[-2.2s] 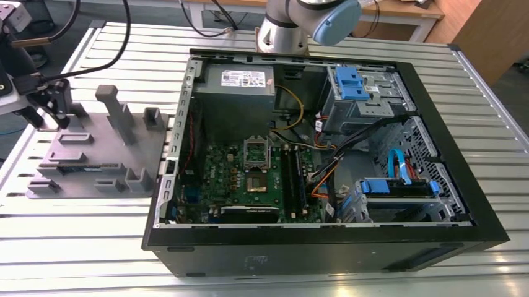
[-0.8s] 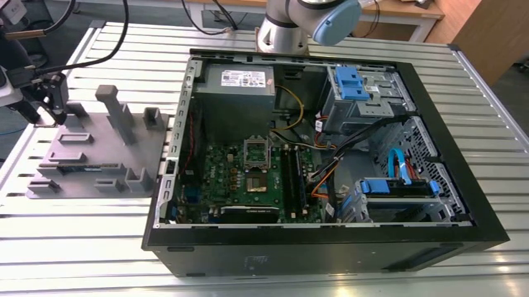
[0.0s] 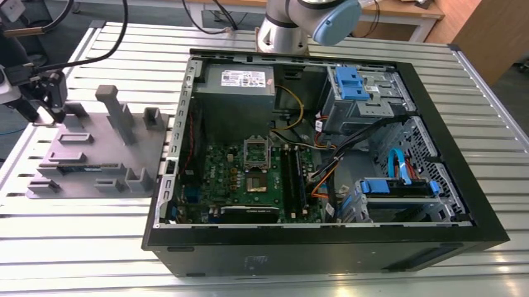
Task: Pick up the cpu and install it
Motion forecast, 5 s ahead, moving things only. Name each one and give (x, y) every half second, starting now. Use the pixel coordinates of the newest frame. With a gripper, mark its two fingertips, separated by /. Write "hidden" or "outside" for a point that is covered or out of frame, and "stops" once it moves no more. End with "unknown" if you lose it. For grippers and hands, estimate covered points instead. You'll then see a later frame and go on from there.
square silver CPU chip: (45, 119) (43, 116) (41, 114) (39, 112) (38, 111) (38, 110) (37, 109) (37, 108) stops
gripper: (71, 133)/(49, 133) (69, 131)/(47, 131) (67, 128)/(45, 129) (66, 127)/(44, 127) (65, 126)/(43, 126) (64, 125)/(42, 125) (64, 124)/(41, 124) stops

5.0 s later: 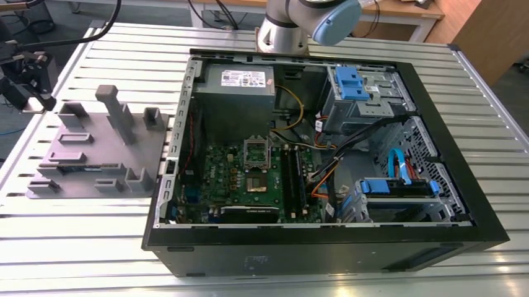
square silver CPU chip: (34, 106) (33, 105) (33, 105) (32, 104) (32, 103) (31, 103) (31, 102) (31, 102) (29, 100) (25, 95) (21, 90)
gripper: (61, 121)/(39, 121) (61, 121)/(39, 121) (61, 121)/(38, 121) (60, 120)/(37, 120) (60, 119)/(37, 119) (60, 119)/(37, 119) (60, 119)/(36, 119) (60, 119)/(36, 119) (59, 118)/(35, 118) (56, 114)/(32, 114) (51, 108)/(27, 108)

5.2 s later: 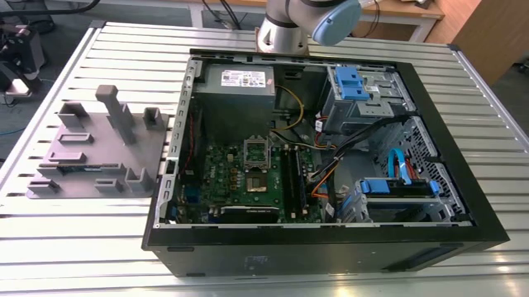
square silver CPU chip: (19, 88) (13, 81) (10, 77) (8, 76) (8, 75) (8, 75) (8, 75) stops
gripper: (49, 105)/(25, 105) (44, 99)/(19, 99) (42, 96)/(16, 96) (41, 95)/(15, 95) (40, 94)/(15, 94) (40, 93)/(14, 93) (39, 93)/(14, 93) stops

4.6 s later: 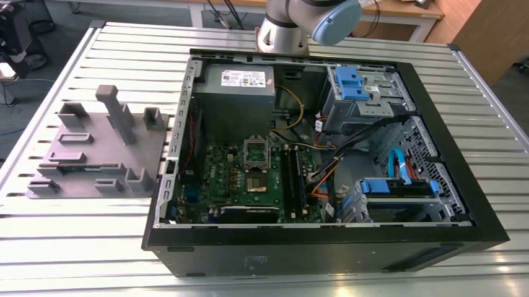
square silver CPU chip: (5, 72) (6, 71) (10, 71) (15, 71) (18, 72) (21, 72) (25, 72) (28, 72) (31, 72) (34, 72) (37, 73)
gripper: (37, 90)/(11, 90) (37, 90)/(11, 90) (41, 90)/(15, 90) (45, 90)/(19, 90) (49, 90)/(23, 90) (52, 90)/(26, 90) (54, 90)/(29, 90) (57, 90)/(31, 90) (60, 90)/(34, 90) (63, 90)/(37, 90) (66, 90)/(40, 90)

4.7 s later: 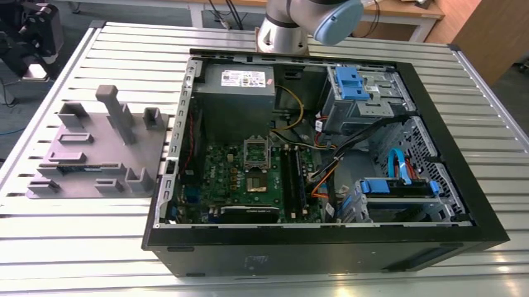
square silver CPU chip: (36, 73) (39, 73) (42, 73) (45, 73) (48, 73) (51, 73) (54, 73) (57, 73) (59, 73) (62, 73) (64, 73)
gripper: (64, 90)/(38, 90) (67, 90)/(41, 90) (70, 90)/(44, 90) (72, 90)/(47, 90) (75, 90)/(50, 90) (78, 90)/(53, 90) (80, 90)/(55, 90) (82, 90)/(57, 90) (85, 90)/(59, 90) (87, 90)/(62, 90) (90, 90)/(64, 90)

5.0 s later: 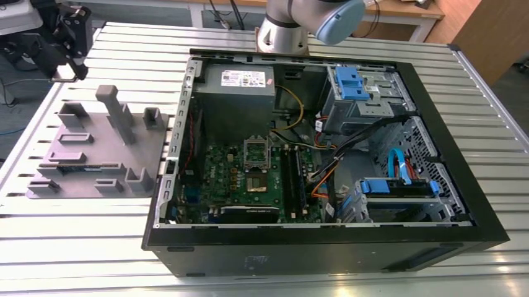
square silver CPU chip: (64, 73) (67, 73) (69, 73) (72, 73) (75, 74) (78, 74) (80, 74) (83, 74) (87, 74) (93, 74) (99, 75)
gripper: (90, 90)/(64, 90) (92, 90)/(67, 90) (94, 90)/(69, 90) (97, 90)/(72, 90) (99, 90)/(74, 90) (102, 90)/(77, 90) (105, 90)/(79, 90) (107, 90)/(82, 90) (110, 90)/(85, 90) (115, 90)/(90, 90) (121, 90)/(96, 90)

